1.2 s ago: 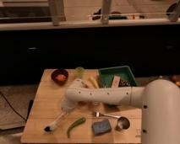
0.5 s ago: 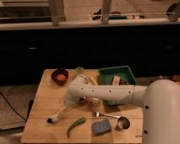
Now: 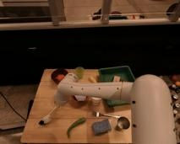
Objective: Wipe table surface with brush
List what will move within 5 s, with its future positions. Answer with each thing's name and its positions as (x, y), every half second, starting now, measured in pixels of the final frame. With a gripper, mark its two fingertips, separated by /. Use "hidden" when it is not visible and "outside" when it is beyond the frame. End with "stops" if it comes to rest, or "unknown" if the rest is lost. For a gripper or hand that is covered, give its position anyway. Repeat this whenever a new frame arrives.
white dish brush: (51, 114) (54, 115) (58, 115) (58, 116) (54, 117) (49, 118) (52, 117) (55, 114) stops
robot's right gripper: (56, 108)/(55, 108) (57, 114)/(56, 113) (65, 114)/(64, 113) (65, 107)/(65, 107) (58, 107)/(57, 107) (56, 111)/(55, 111) (61, 112)/(60, 111) (63, 110)/(62, 109) stops

